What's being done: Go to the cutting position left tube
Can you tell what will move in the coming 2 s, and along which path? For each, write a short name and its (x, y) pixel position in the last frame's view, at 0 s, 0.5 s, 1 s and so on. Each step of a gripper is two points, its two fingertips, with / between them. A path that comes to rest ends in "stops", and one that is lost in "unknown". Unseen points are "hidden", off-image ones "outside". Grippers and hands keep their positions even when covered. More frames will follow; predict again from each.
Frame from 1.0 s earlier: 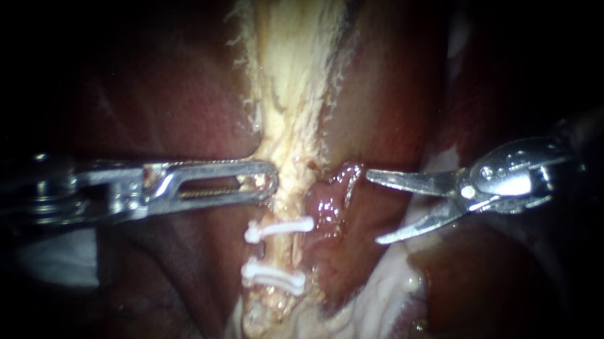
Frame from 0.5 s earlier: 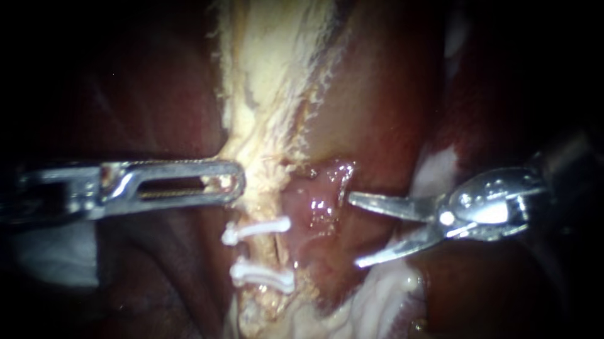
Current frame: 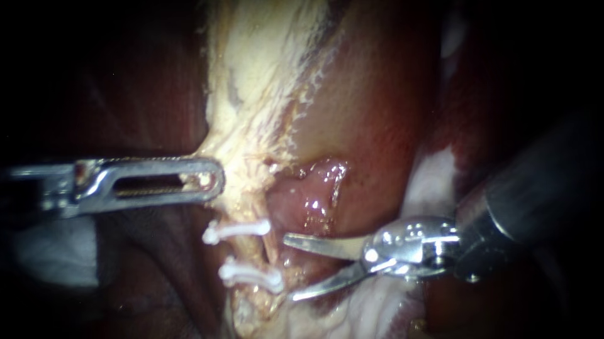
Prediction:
pair of white surgical clips: (250, 275) (248, 276) (246, 277) (243, 280) (239, 282)
right gripper: (283, 239)/(290, 298) (259, 241)/(260, 292) (240, 245)/(236, 296) (215, 249)/(214, 299) (189, 252)/(193, 301)

